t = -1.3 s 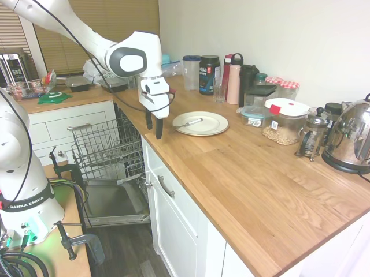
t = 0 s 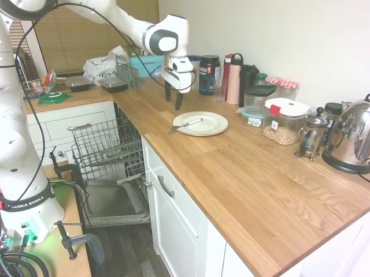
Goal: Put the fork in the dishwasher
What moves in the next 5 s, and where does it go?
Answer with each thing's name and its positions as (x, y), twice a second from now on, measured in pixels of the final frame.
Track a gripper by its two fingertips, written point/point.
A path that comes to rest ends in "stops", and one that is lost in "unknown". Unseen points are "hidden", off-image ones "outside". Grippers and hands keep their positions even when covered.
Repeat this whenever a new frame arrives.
metal fork with white handle: (186, 125) (186, 125) (186, 125) (186, 125) (186, 124) (176, 119) (144, 105) (111, 90) (92, 84) (97, 109) (109, 121)
robot gripper with black fingers: (168, 101)/(177, 110) (179, 111)/(187, 119) (186, 118)/(193, 126) (187, 121)/(193, 127) (190, 123)/(192, 126) (179, 118)/(181, 121) (147, 103)/(149, 105) (114, 88)/(117, 90) (95, 81)/(97, 82) (100, 106)/(103, 107) (111, 118)/(114, 119)

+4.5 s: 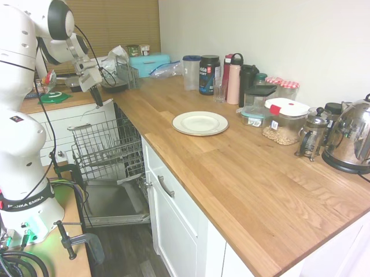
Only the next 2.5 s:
metal fork with white handle: (96, 108) (109, 120) (110, 124) (113, 127) (113, 135) (114, 143)
robot gripper with black fingers: (99, 106)/(102, 106) (111, 118)/(114, 119) (113, 122)/(116, 123) (114, 124)/(117, 125) (111, 124)/(119, 123) (109, 123)/(120, 122)

